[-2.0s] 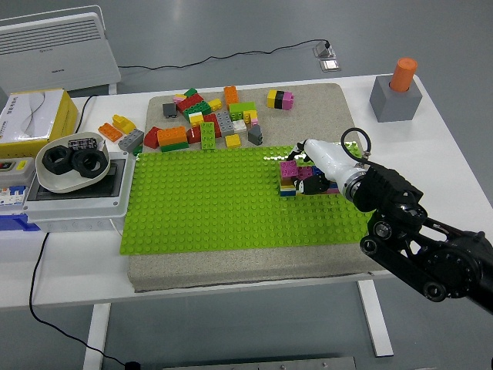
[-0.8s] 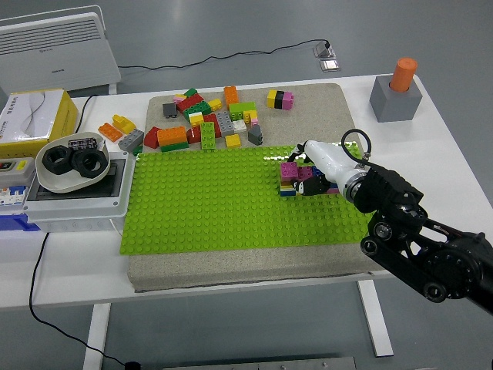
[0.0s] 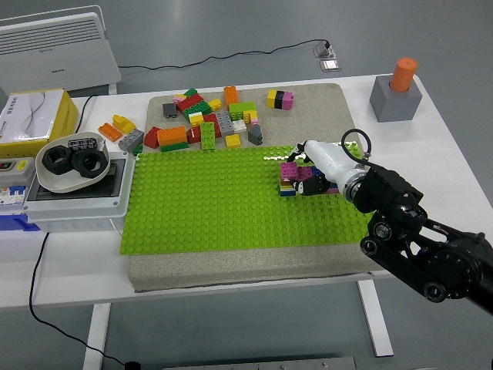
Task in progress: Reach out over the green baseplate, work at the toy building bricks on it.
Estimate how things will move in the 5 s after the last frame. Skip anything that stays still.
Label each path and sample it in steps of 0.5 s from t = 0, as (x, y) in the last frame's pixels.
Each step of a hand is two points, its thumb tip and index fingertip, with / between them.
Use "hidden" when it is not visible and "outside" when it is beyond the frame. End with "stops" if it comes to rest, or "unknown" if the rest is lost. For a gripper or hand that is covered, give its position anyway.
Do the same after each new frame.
white and black robot hand: (292, 182)/(288, 161) (291, 180)/(287, 160) (291, 180)/(287, 158) (290, 178)/(286, 155) (287, 178)/(284, 148) (280, 185)/(284, 154) (278, 190)/(286, 159) (279, 192)/(287, 163) stops

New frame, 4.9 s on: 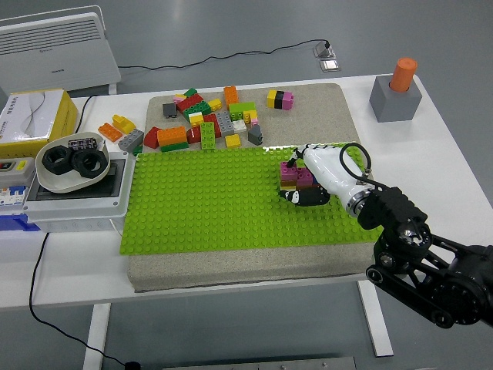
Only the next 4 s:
white and black robot hand: (280, 193)/(289, 166) (281, 193)/(289, 166) (280, 192)/(289, 166) (285, 177)/(294, 151) (293, 158)/(304, 132) (342, 107)/(358, 81) (389, 75)/(409, 51) (444, 78)/(466, 57) outside

